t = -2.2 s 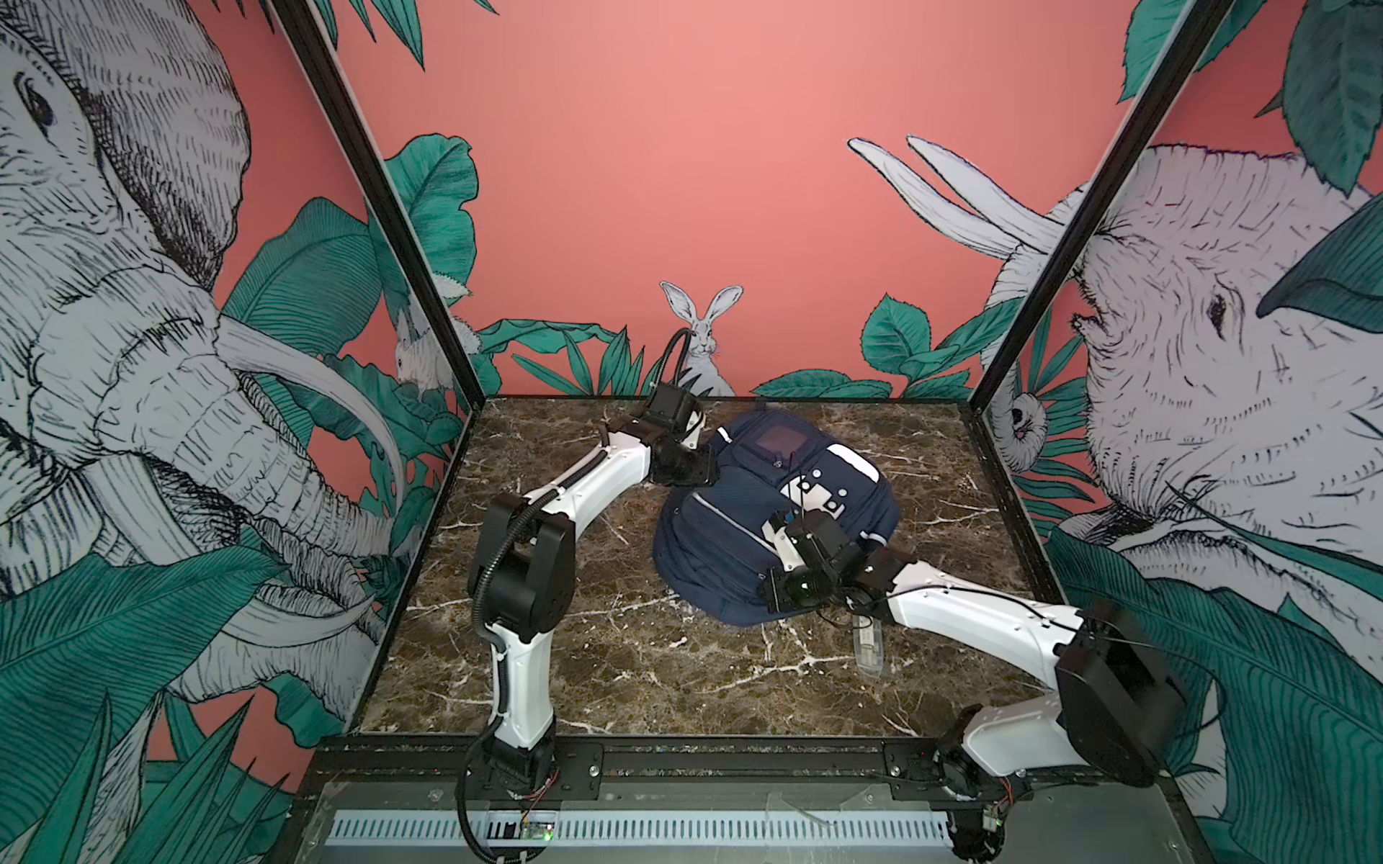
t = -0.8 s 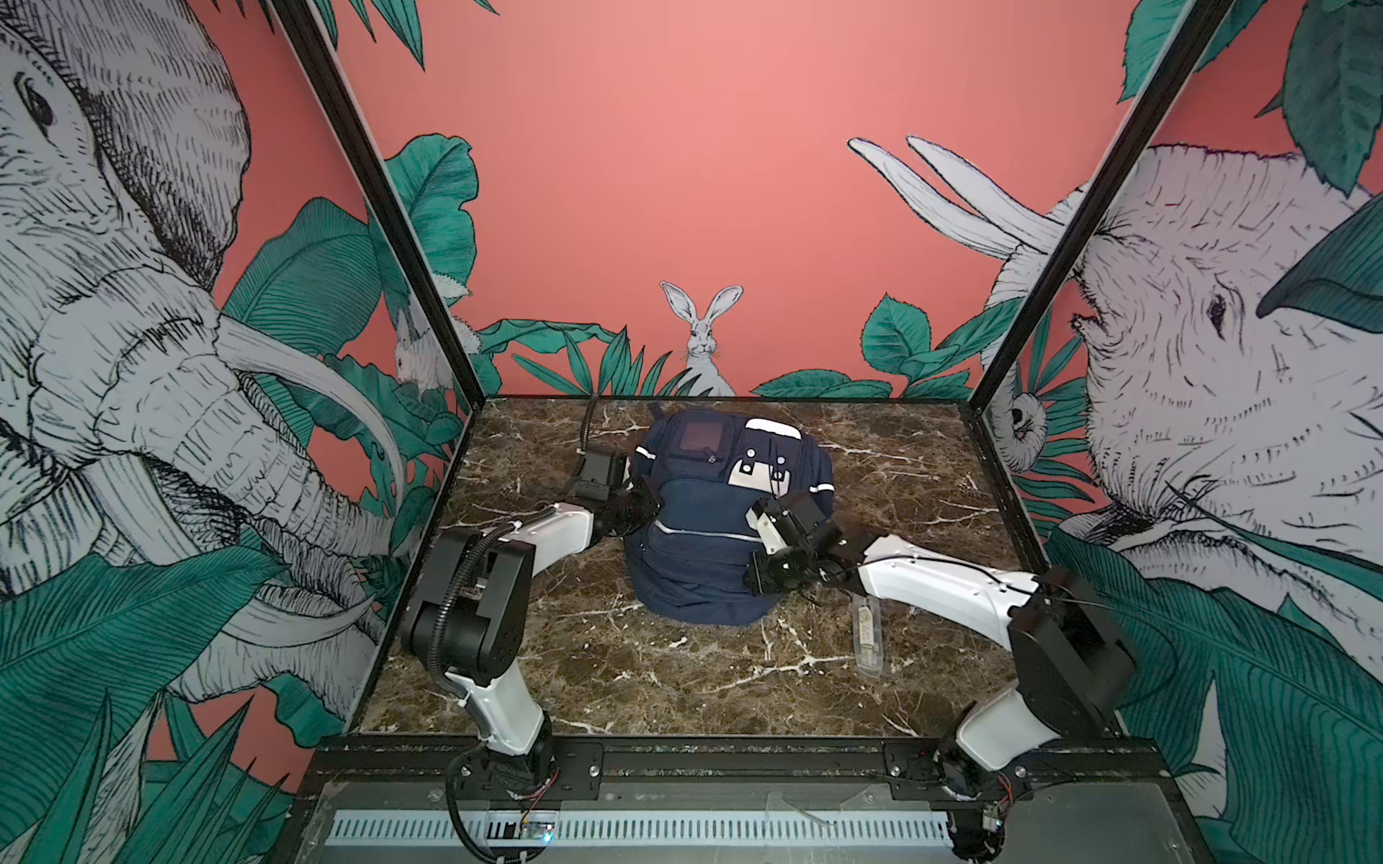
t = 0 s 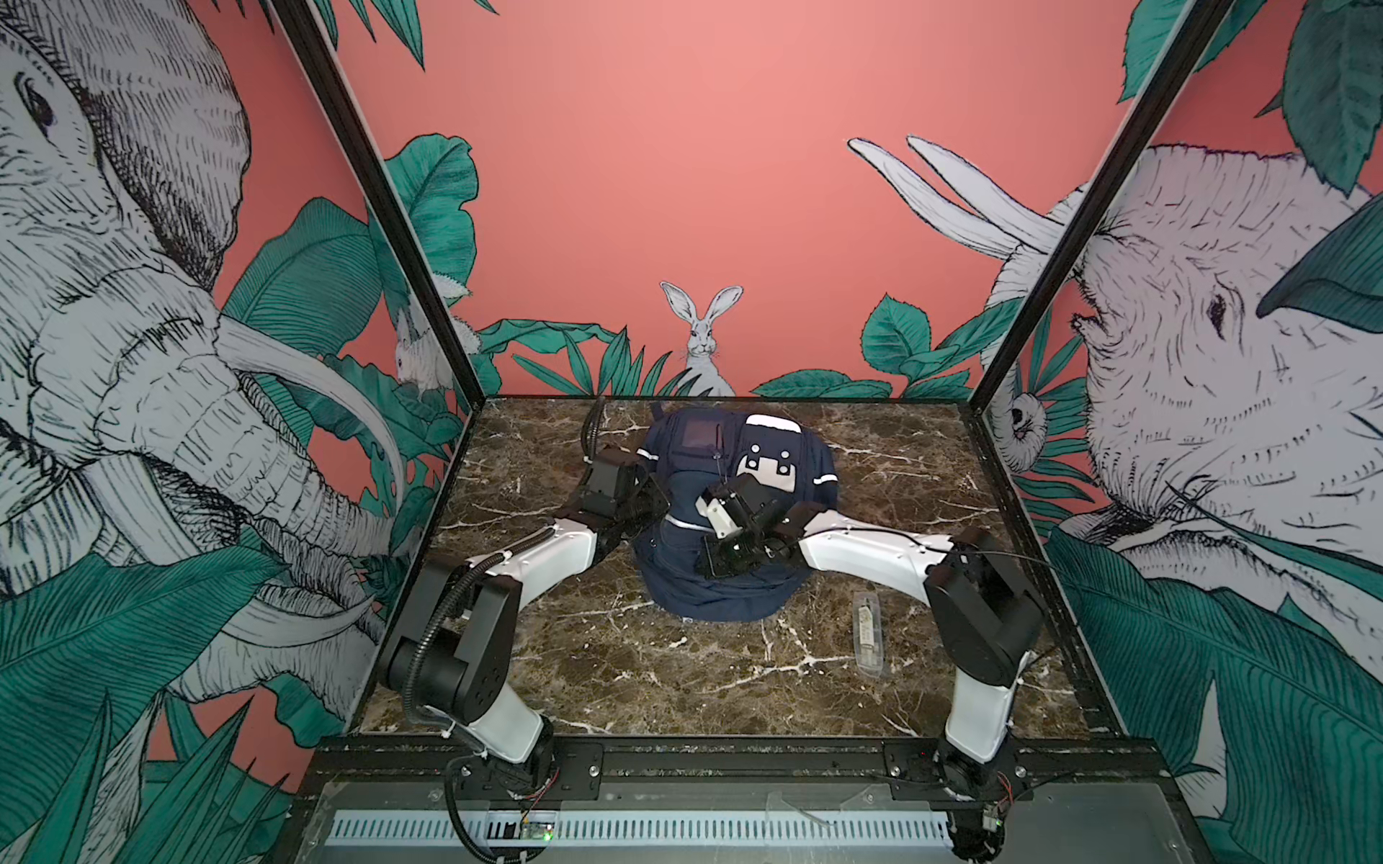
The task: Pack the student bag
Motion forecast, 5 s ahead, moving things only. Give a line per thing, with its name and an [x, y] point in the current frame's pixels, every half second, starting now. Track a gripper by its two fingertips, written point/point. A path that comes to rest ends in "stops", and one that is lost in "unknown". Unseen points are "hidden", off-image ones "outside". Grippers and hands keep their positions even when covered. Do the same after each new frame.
navy blue backpack: [730, 510] [741, 514] [748, 512] [748, 512] [748, 512] [750, 512] [725, 503] [720, 499] [718, 497] [708, 494] [703, 492]
left gripper: [659, 512]/[663, 501] [678, 480]/[683, 469] [713, 488]/[720, 477] [720, 490]/[726, 480] [718, 495]/[724, 484] [709, 497]/[715, 486] [678, 504]/[683, 493] stops
right gripper: [707, 568]/[702, 555] [758, 579]/[754, 566] [776, 575]/[771, 562] [778, 572]/[774, 559] [782, 570]/[778, 557] [782, 570]/[778, 557] [755, 576]/[751, 563] [718, 575]/[713, 562] [709, 568]/[705, 555] [727, 572]/[724, 559] [723, 561]/[721, 548]

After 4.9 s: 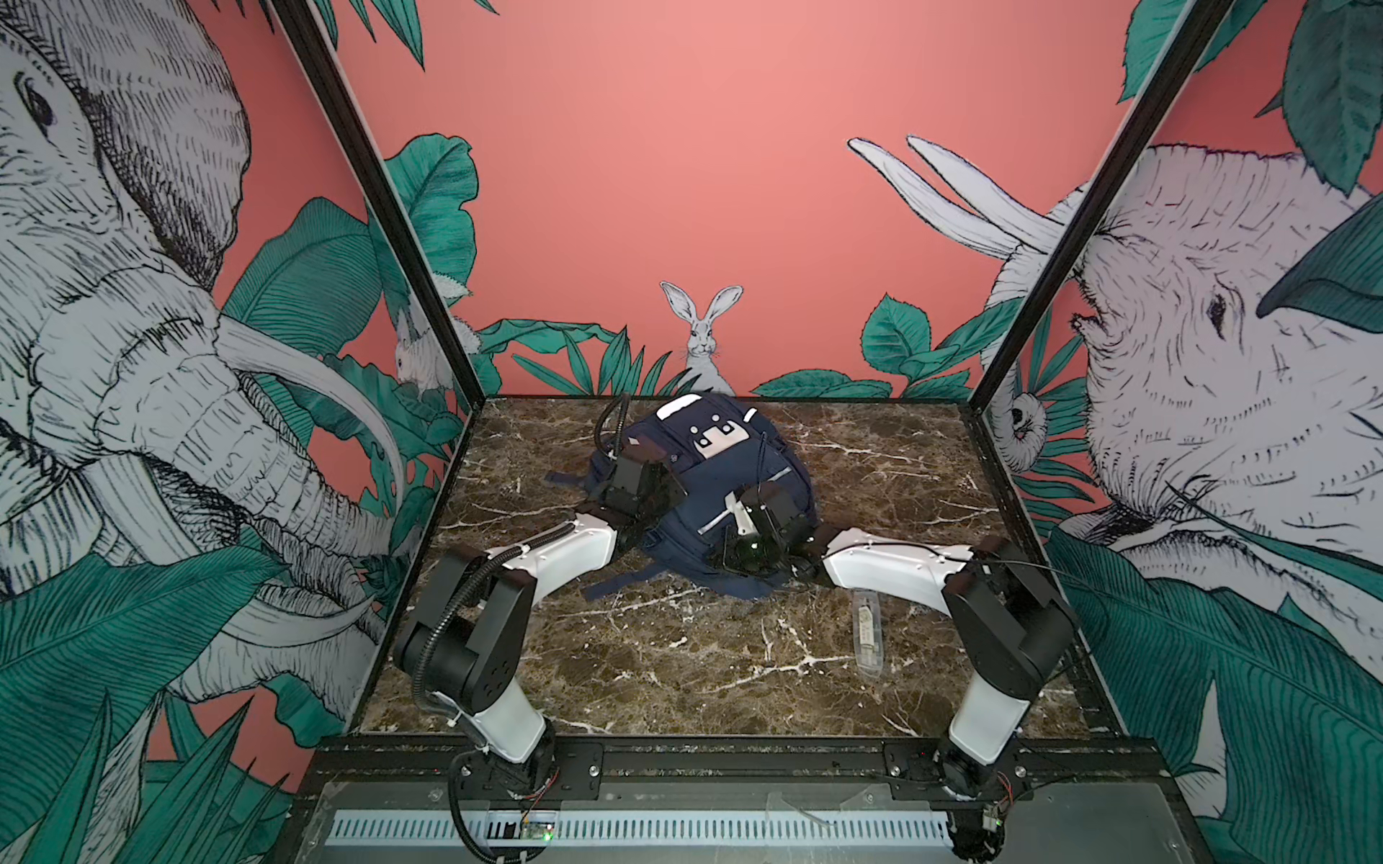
left gripper: [678, 497]/[681, 486] [685, 501]/[687, 491] [685, 503]/[687, 492] [687, 508]/[689, 497] [689, 503]/[692, 492] [691, 499]/[694, 488] [692, 504]/[694, 491] [713, 512]/[717, 499] [749, 544]/[763, 537] stops
right gripper: [720, 562]/[718, 549] [738, 559]/[736, 546] [735, 555]/[733, 542] [724, 555]/[722, 542] [717, 541]/[714, 528] [738, 551]/[736, 538] [791, 555]/[791, 536] [823, 585]/[823, 557] [850, 622]/[850, 590] [850, 630]/[851, 599] [846, 635]/[848, 606]

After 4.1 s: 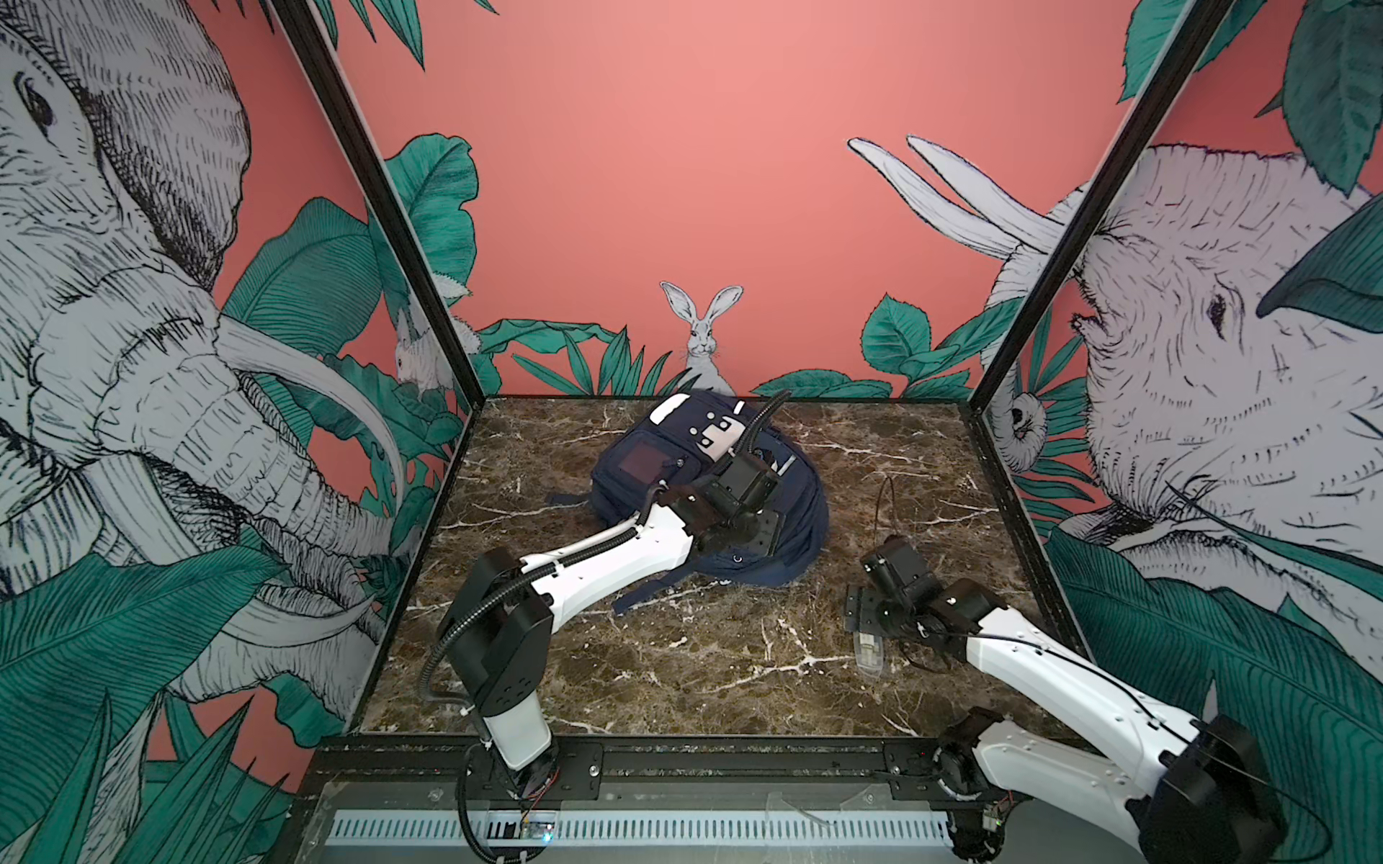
clear plastic pencil case: [869, 633] [866, 634] [864, 634] [861, 635] [857, 633] [856, 632] [852, 621] [846, 607] [845, 605] [826, 578] [787, 535]
left gripper: [754, 549]/[769, 542] [752, 546]/[767, 541] [750, 544]/[765, 539] [748, 541]/[763, 537] [748, 537]/[763, 533] [750, 534]/[765, 530] [764, 539]/[779, 533] [784, 553]/[797, 545] [787, 555]/[800, 546] [770, 527]/[783, 518] [758, 508]/[771, 499]
right gripper: [854, 626]/[854, 594] [850, 631]/[850, 600] [846, 636]/[847, 606] [843, 639]/[845, 611] [843, 637]/[845, 609] [843, 636]/[846, 608] [841, 623]/[845, 598] [835, 603]/[841, 581] [834, 599]/[841, 577] [816, 576]/[823, 556] [787, 536]/[793, 519]

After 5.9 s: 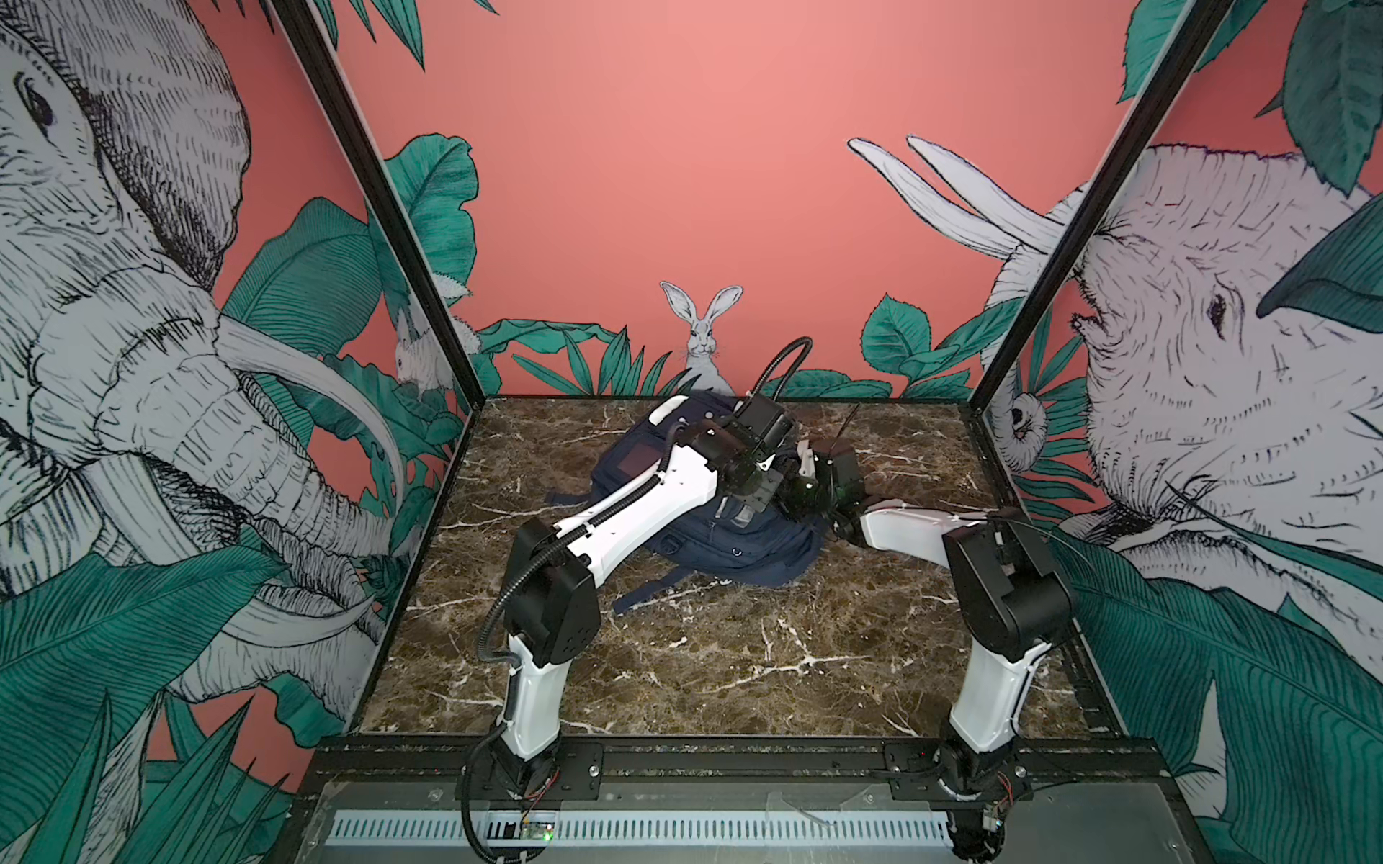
left gripper: [754, 505]/[767, 497] [770, 504]/[783, 496] [787, 503]/[800, 495] [707, 497]/[720, 492] [711, 512]/[724, 508] [705, 525]/[718, 518] stops
right gripper: [765, 508]/[769, 492] [792, 536]/[795, 521] [819, 564]/[821, 549] [750, 555]/[748, 542] [730, 564]/[728, 551] [722, 559]/[720, 546] [729, 559]/[727, 546] [744, 559]/[742, 546] [743, 560]/[741, 547] [727, 563]/[725, 551] [741, 561]/[739, 548]

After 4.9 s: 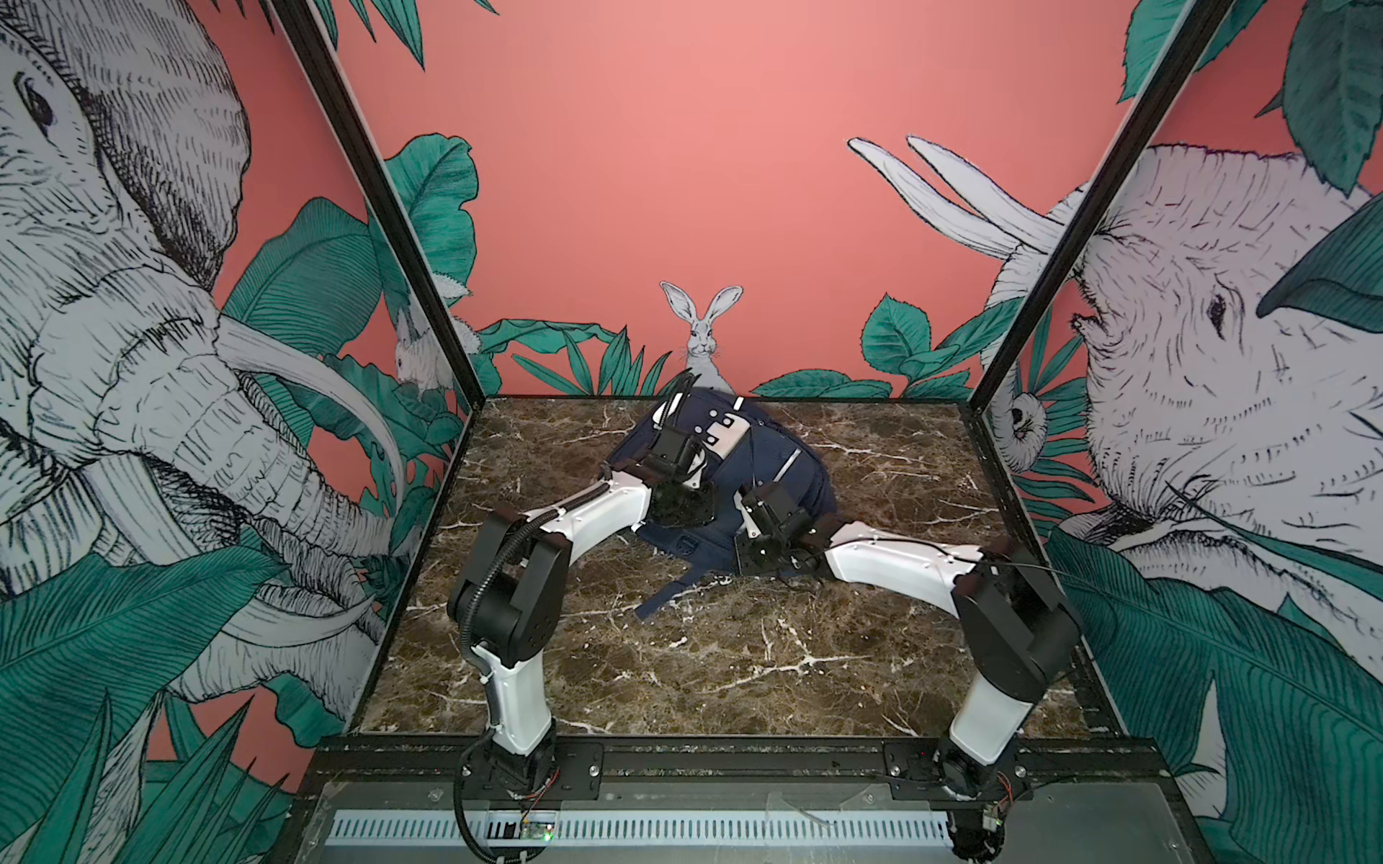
left gripper: [700, 523]/[713, 516] [693, 529]/[706, 522] [685, 527]/[698, 521] [673, 507]/[684, 498] [648, 525]/[657, 514] [676, 540]/[685, 529] [670, 540]/[678, 529] [654, 532]/[661, 521] [644, 525]/[650, 515] [637, 524]/[641, 509] [621, 526]/[619, 501]
right gripper: [737, 562]/[735, 549] [767, 554]/[765, 541] [784, 553]/[782, 540] [749, 568]/[746, 555] [711, 568]/[707, 555] [711, 568]/[707, 555] [718, 572]/[713, 559] [757, 564]/[754, 551] [783, 543]/[781, 530] [803, 524]/[802, 507] [844, 537]/[846, 510]

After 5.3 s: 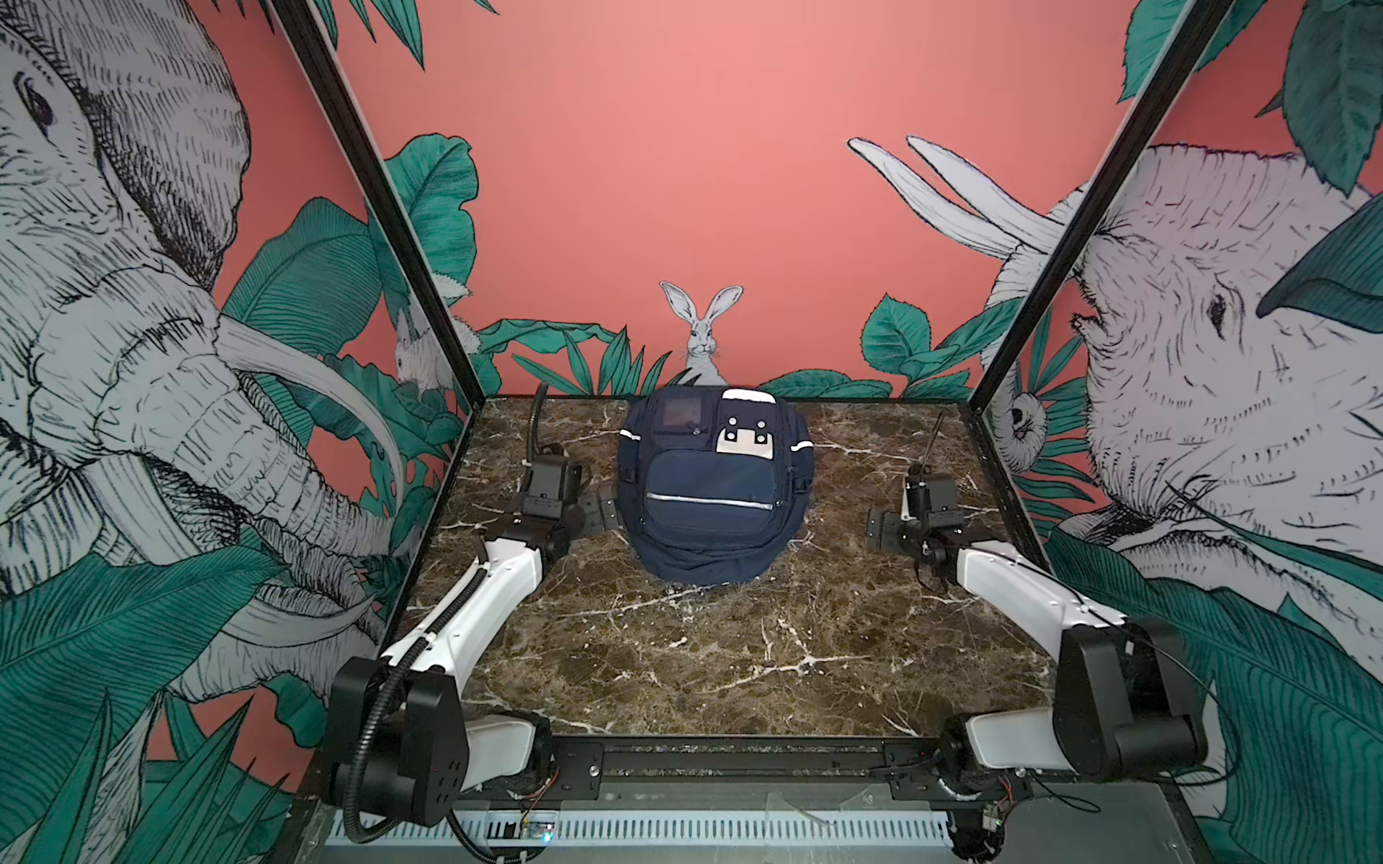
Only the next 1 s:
left gripper: [612, 527]/[605, 497] [600, 540]/[596, 512] [588, 553]/[588, 527]

